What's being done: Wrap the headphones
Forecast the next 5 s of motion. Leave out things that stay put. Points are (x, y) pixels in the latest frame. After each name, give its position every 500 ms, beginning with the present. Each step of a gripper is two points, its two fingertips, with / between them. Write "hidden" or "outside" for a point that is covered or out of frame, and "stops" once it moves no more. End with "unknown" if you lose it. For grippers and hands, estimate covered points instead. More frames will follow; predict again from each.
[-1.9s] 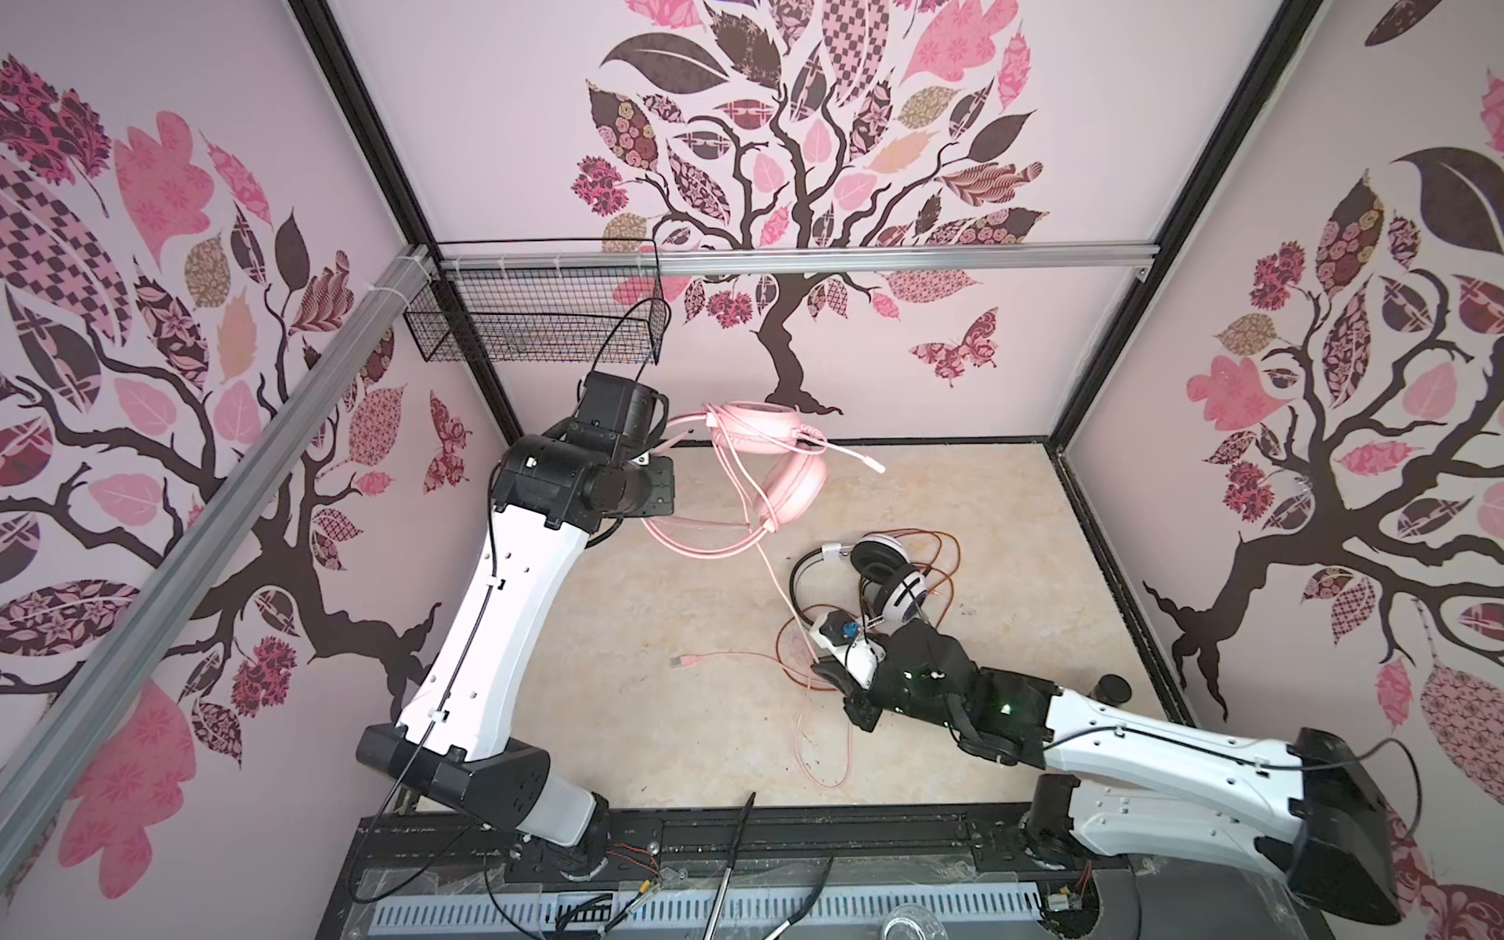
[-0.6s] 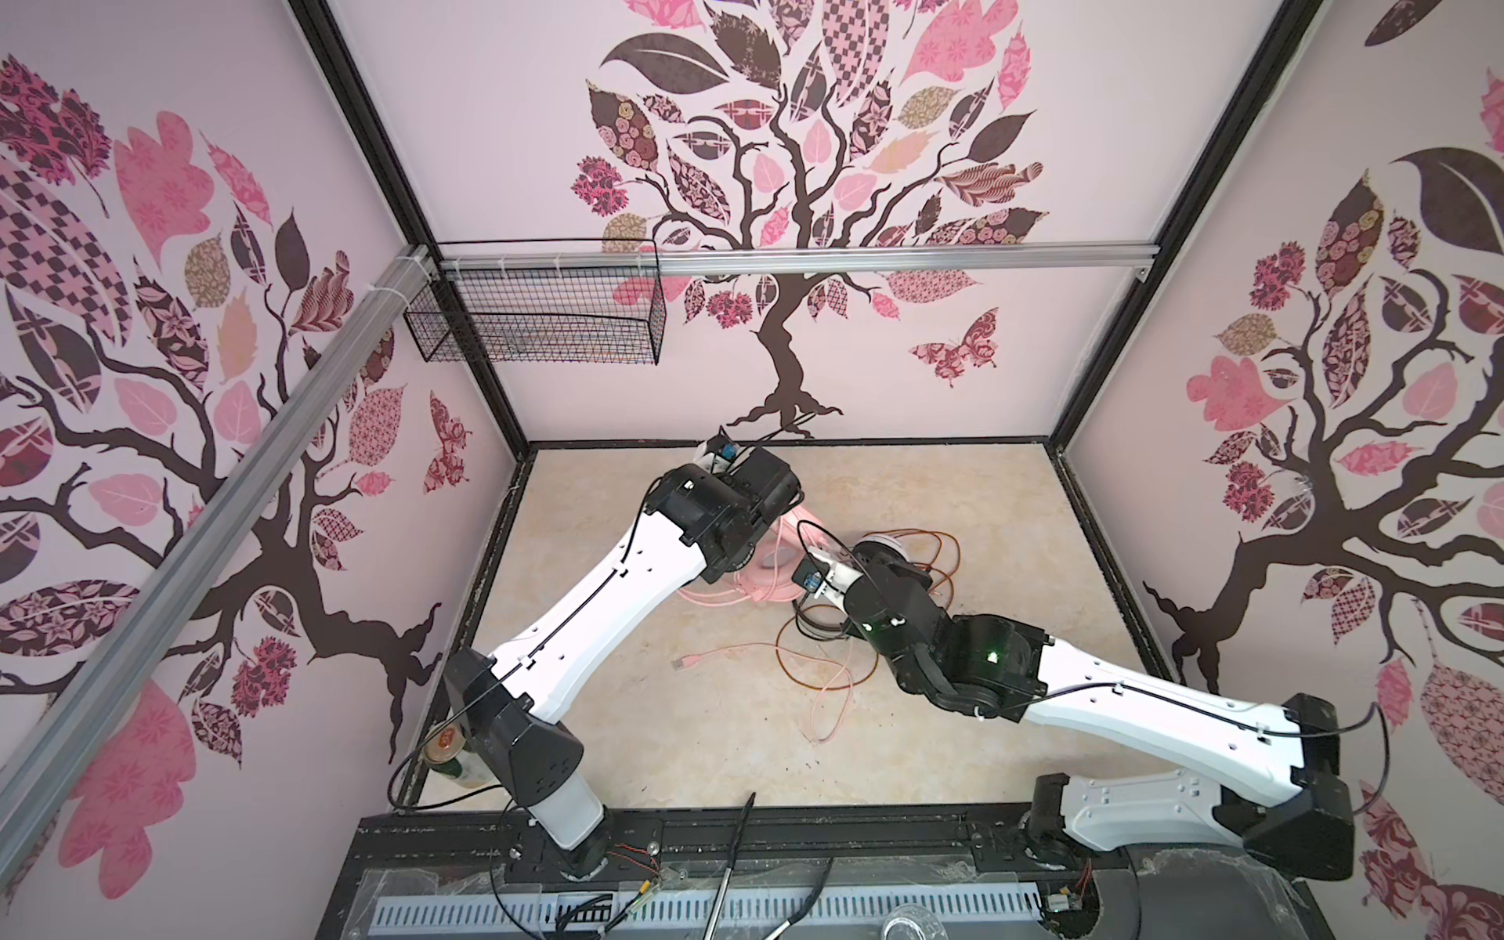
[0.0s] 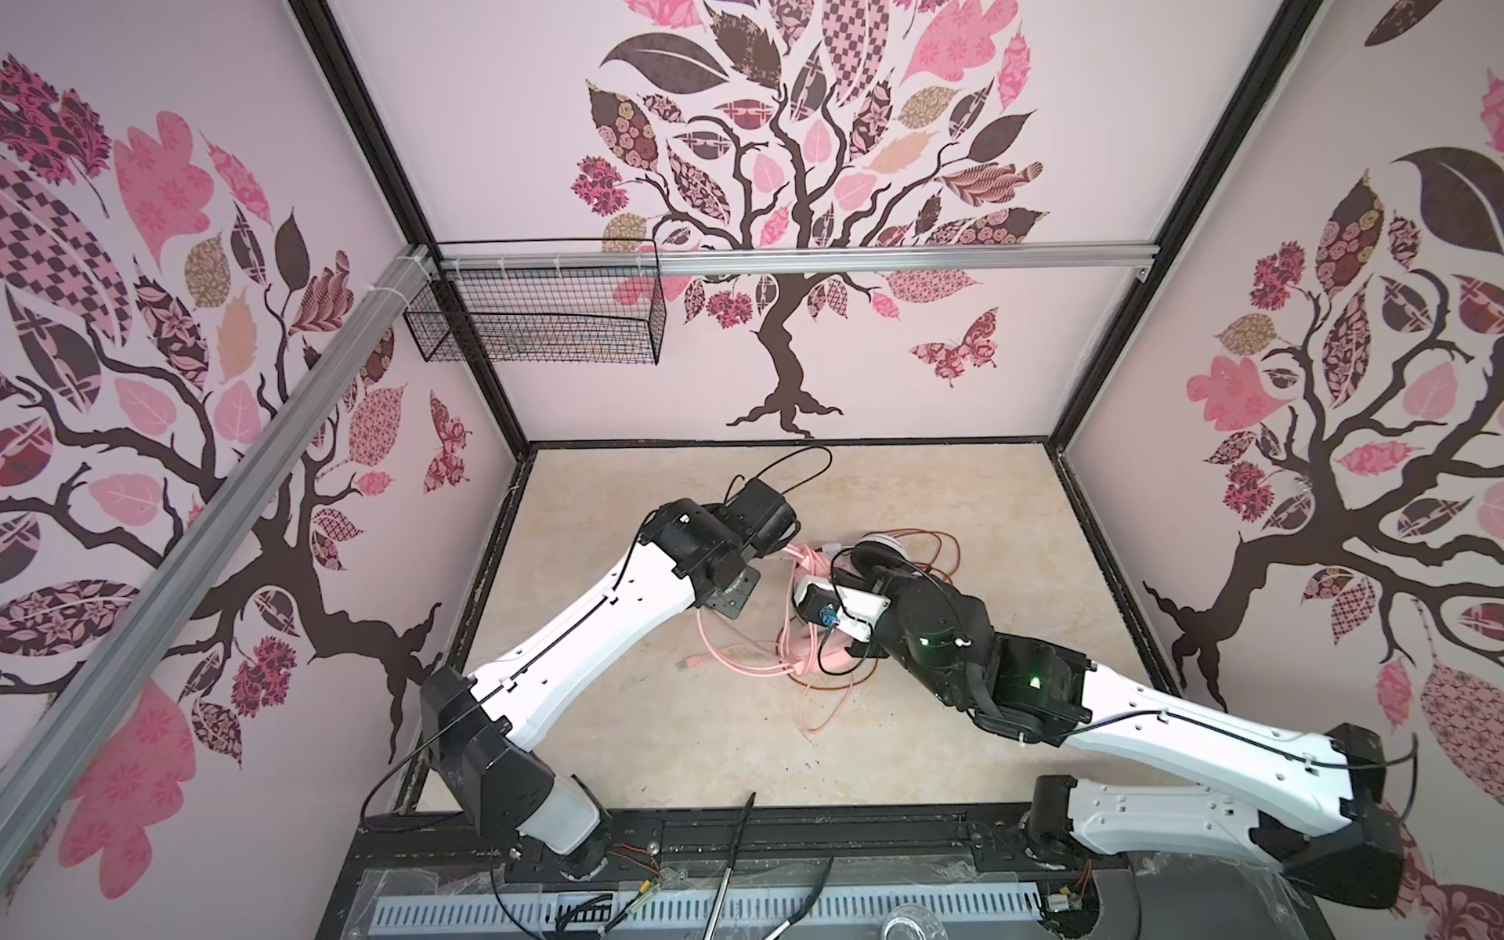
pink headphones with cable: (783, 613) (806, 651) (820, 655) (817, 603) (768, 533) (757, 518) stops
robot's left gripper: (708, 579)/(712, 582) (719, 615)/(724, 618) (733, 625)/(737, 627) (738, 602)/(743, 603) (682, 549)/(687, 549) stops
robot's right gripper: (834, 572)/(835, 570) (822, 564)/(836, 539) (827, 557)/(863, 514) (815, 607)/(839, 582) (824, 655)/(840, 633) (830, 611)/(844, 574) (798, 578)/(808, 558) (792, 578)/(800, 562) (794, 579)/(800, 569) (823, 587)/(832, 575) (798, 601)/(806, 584)

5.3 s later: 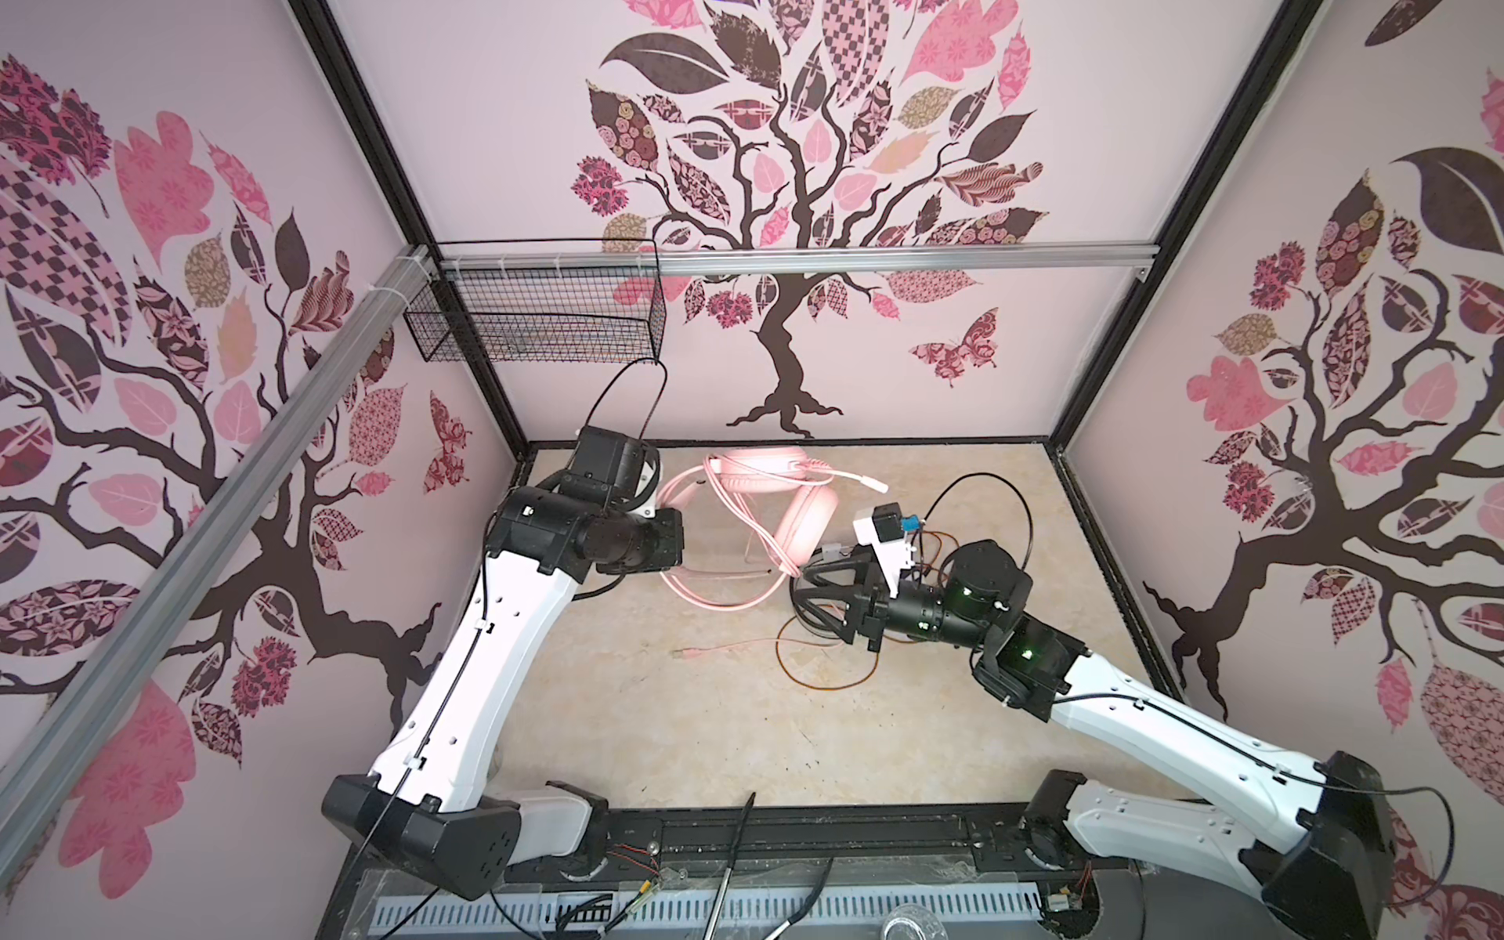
pink headphones with cable: (752, 522) (747, 519) (747, 515) (752, 518) (756, 524) (758, 504) (765, 481) (752, 451) (729, 434) (712, 436) (692, 437)
robot's left gripper: (675, 548)/(679, 548) (673, 548)/(678, 547) (669, 547)/(674, 547) (673, 548)/(678, 548) (676, 550)/(680, 550) (677, 539)/(681, 539) (685, 508)/(690, 507) (685, 484)/(690, 484) (653, 467)/(658, 466) (632, 470)/(637, 470) (594, 465)/(599, 464)
robot's right gripper: (794, 596)/(803, 574) (780, 595)/(791, 571) (764, 605)/(779, 579) (824, 586)/(848, 558) (844, 583)/(863, 577) (810, 573)/(829, 567) (807, 591)/(826, 585) (829, 606)/(831, 605) (850, 624)/(852, 623) (849, 625)/(851, 624) (828, 628)/(830, 626)

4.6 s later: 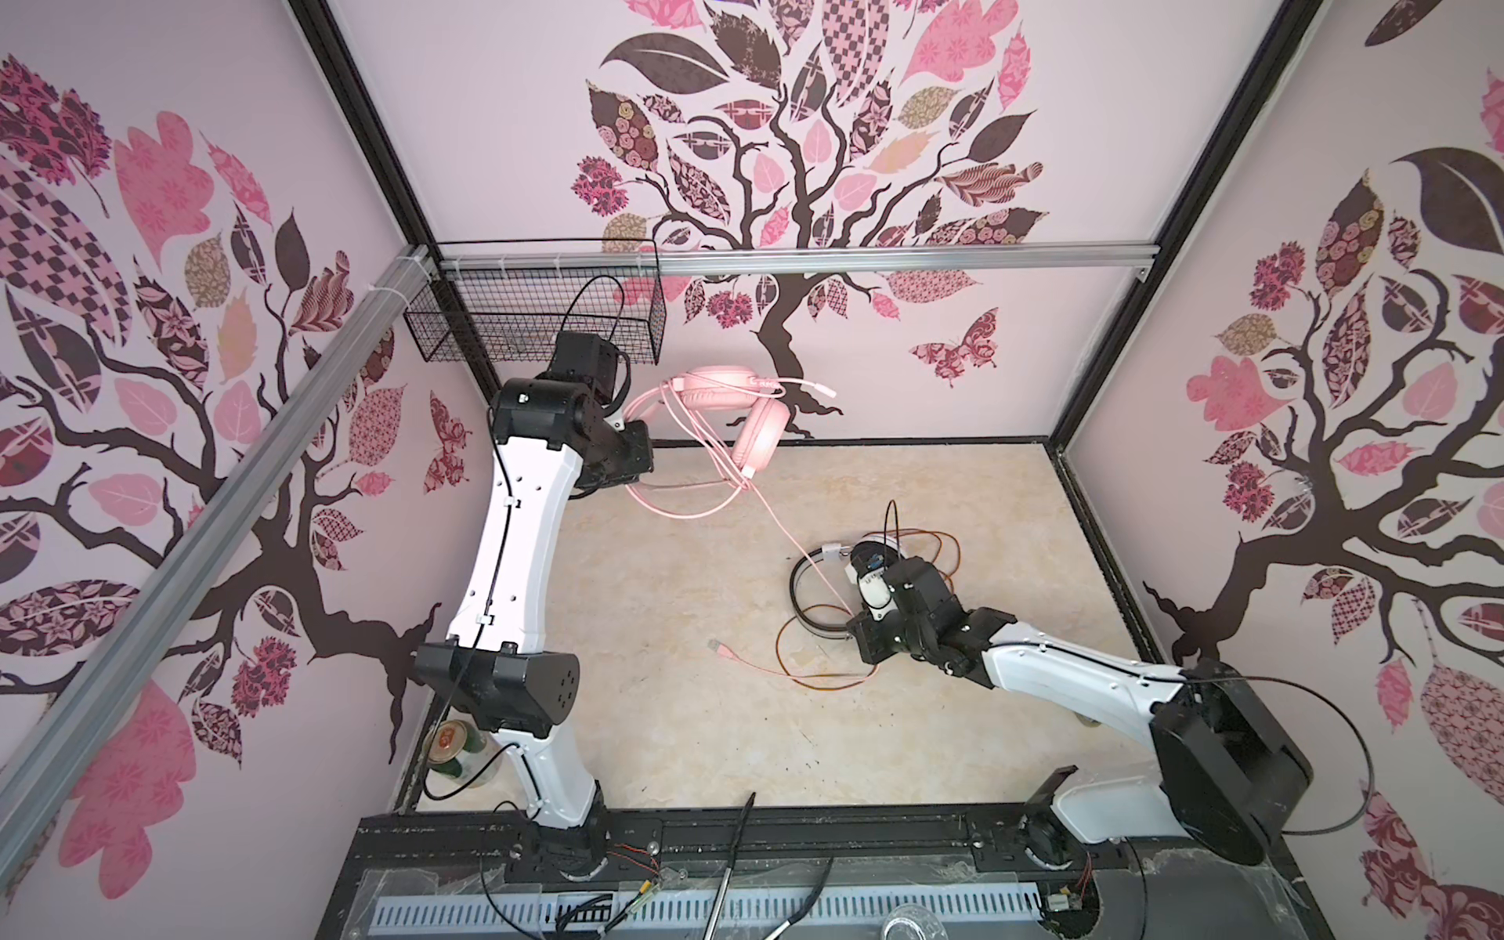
pink headphones with cable: (710, 437) (689, 437) (714, 484) (756, 560) (784, 610) (796, 638) (808, 663) (821, 683) (812, 645) (814, 608) (829, 578)
robot's left gripper: (628, 470)/(633, 469) (592, 464)/(596, 462) (615, 485)/(619, 485) (682, 518)/(686, 520) (693, 561)/(696, 563) (711, 601)/(715, 603) (731, 623)/(735, 626) (749, 638)/(753, 641) (728, 628)/(732, 630) (726, 598)/(730, 600) (744, 553)/(748, 555)
robot's right gripper: (847, 627)/(850, 626) (826, 629)/(827, 627) (853, 572)/(855, 569) (854, 535)/(855, 533) (844, 539)/(846, 537) (823, 538)/(825, 536) (820, 535)/(827, 526) (802, 542)/(808, 533) (771, 590)/(788, 558) (796, 598)/(822, 567) (806, 643)/(831, 621)

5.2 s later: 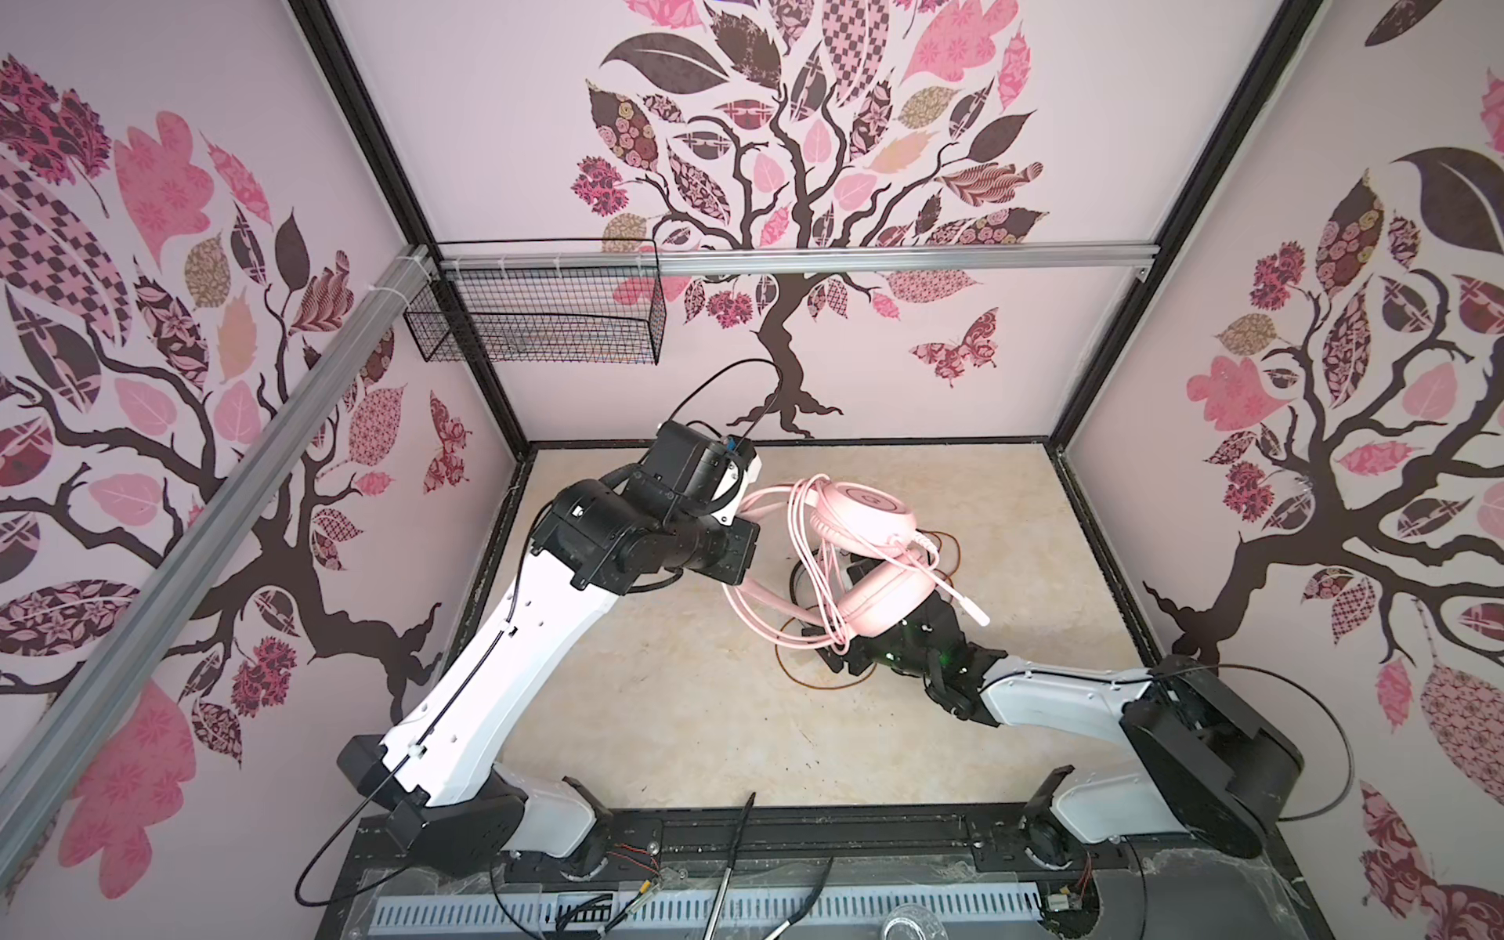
pink headphones with cable: (834, 562) (832, 562) (834, 562) (834, 555) (834, 550) (832, 549) (824, 548) (794, 551) (764, 555) (776, 611) (793, 652)
robot's left gripper: (746, 546)/(751, 548) (744, 545)/(748, 547) (744, 545)/(749, 547) (744, 540)/(749, 541) (745, 535)/(750, 536) (745, 535)/(749, 536) (730, 526)/(735, 528) (678, 501)/(683, 501) (671, 548)/(676, 549) (696, 605)/(701, 607) (721, 649)/(725, 650)
robot's right gripper: (803, 632)/(829, 614) (795, 621)/(814, 606) (791, 611)/(795, 607) (797, 632)/(802, 628) (796, 623)/(809, 611) (801, 619)/(804, 617) (807, 629)/(810, 626) (825, 675)/(828, 671) (822, 644)/(825, 639) (809, 639)/(811, 635) (800, 645)/(806, 634)

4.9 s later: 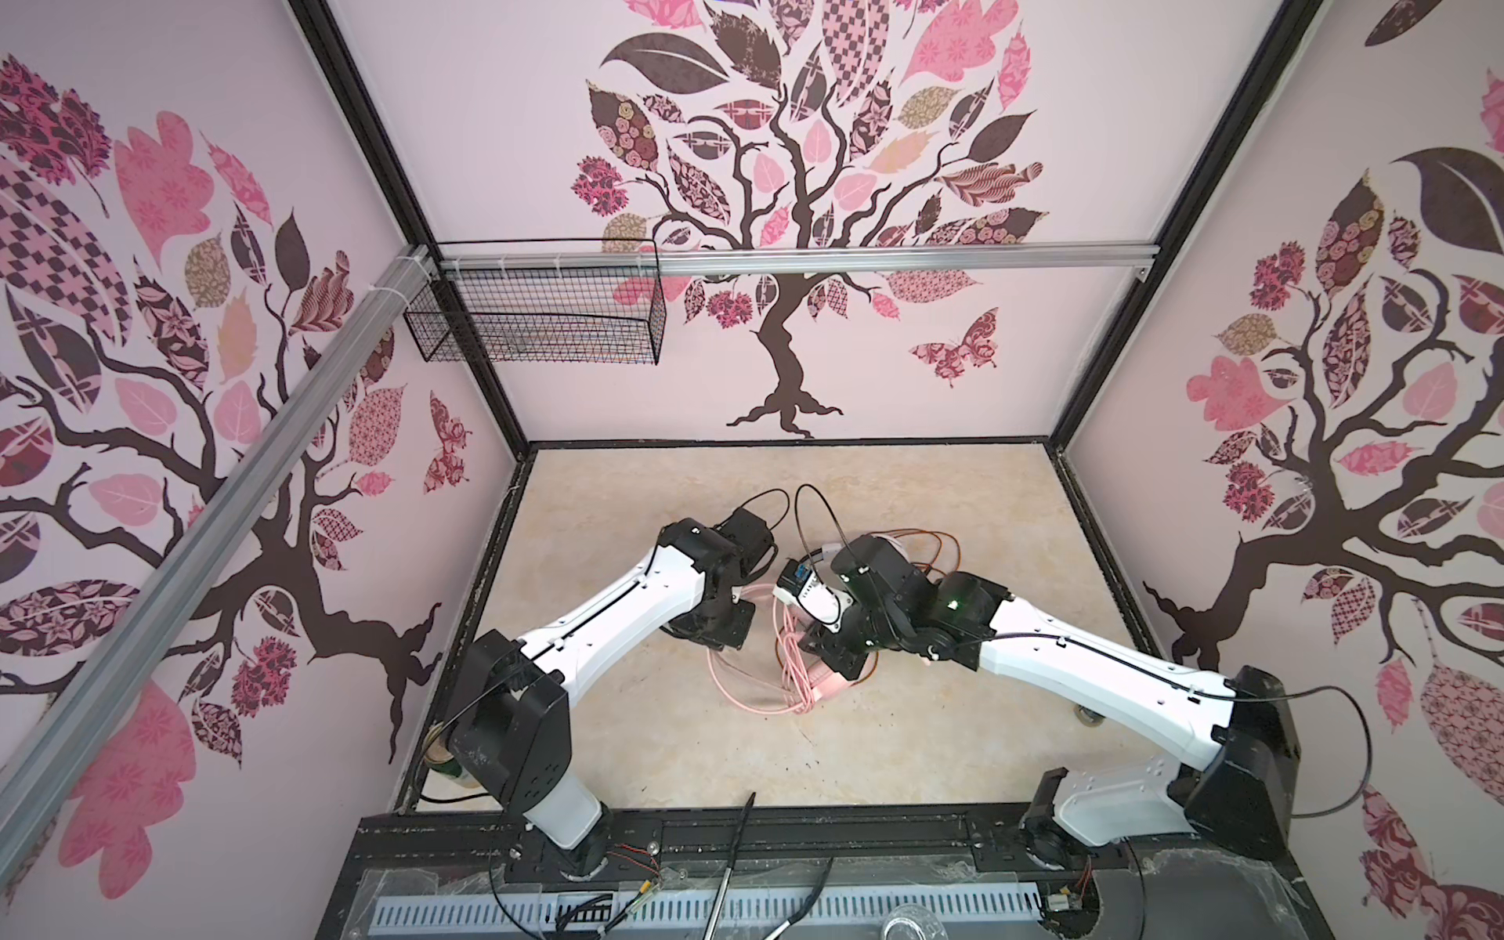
pink headphones with cable: (790, 649) (804, 667) (814, 672) (773, 605) (707, 535) (676, 518) stops
robot's left gripper: (715, 642)/(719, 643) (731, 671)/(735, 672) (743, 681)/(747, 681) (708, 643)/(712, 642) (656, 580)/(660, 578) (631, 562)/(634, 560) (618, 562)/(644, 547) (629, 507)/(666, 491) (649, 501)/(687, 491) stops
robot's right gripper: (800, 646)/(806, 637) (797, 641)/(814, 613) (798, 621)/(823, 587) (858, 573)/(892, 544) (875, 627)/(909, 600) (872, 634)/(905, 607) (870, 633)/(903, 607) (848, 639)/(882, 619) (852, 502)/(887, 507) (894, 374)/(937, 406) (877, 398)/(938, 421)

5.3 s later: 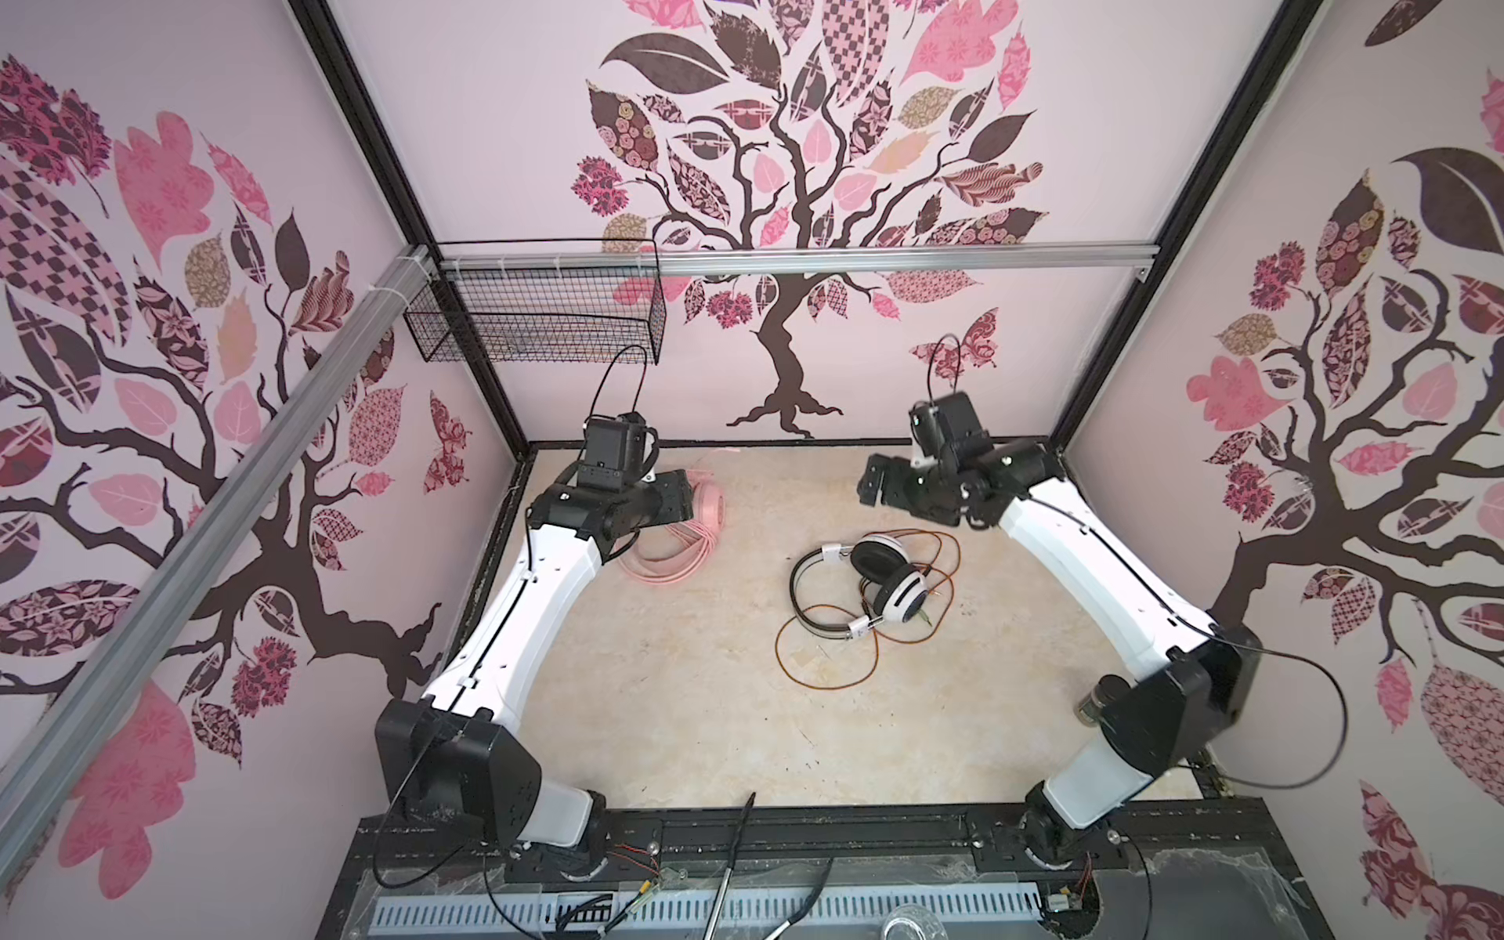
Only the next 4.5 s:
robot's left gripper: (650, 499)/(692, 492) (668, 499)/(707, 491) (706, 518)/(744, 513) (715, 532)/(752, 529) (715, 537)/(767, 533) (723, 540)/(773, 535) (720, 549)/(771, 542) (732, 569)/(783, 563) (741, 578)/(795, 579) (742, 578)/(796, 579)
robot's right gripper: (861, 486)/(918, 502) (894, 562)/(944, 571) (890, 591)/(939, 605) (911, 571)/(960, 592) (917, 569)/(967, 589) (900, 562)/(951, 581) (886, 561)/(929, 590) (898, 576)/(931, 604) (892, 592)/(922, 618) (906, 606)/(923, 620)

